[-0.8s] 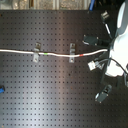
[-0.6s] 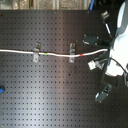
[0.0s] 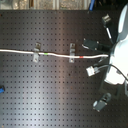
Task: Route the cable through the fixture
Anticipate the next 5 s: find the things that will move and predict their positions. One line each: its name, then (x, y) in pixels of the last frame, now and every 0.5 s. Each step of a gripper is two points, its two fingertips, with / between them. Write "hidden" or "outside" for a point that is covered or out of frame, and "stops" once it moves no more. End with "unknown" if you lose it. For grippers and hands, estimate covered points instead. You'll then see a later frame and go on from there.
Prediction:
white cable with colored marks: (62, 56) (62, 55) (62, 54) (62, 53) (62, 52) (61, 52) (62, 52) (62, 51) (61, 52) (63, 51) (64, 50)
robot's right gripper: (108, 58)/(108, 57) (97, 56)/(98, 55) (102, 58)/(102, 57) (105, 54)/(105, 52) (101, 53)/(101, 51) (101, 53)/(101, 52) (103, 53)/(103, 52) (107, 48)/(107, 47) (102, 51)/(102, 50) (96, 52)/(96, 51) (89, 56)/(90, 54)

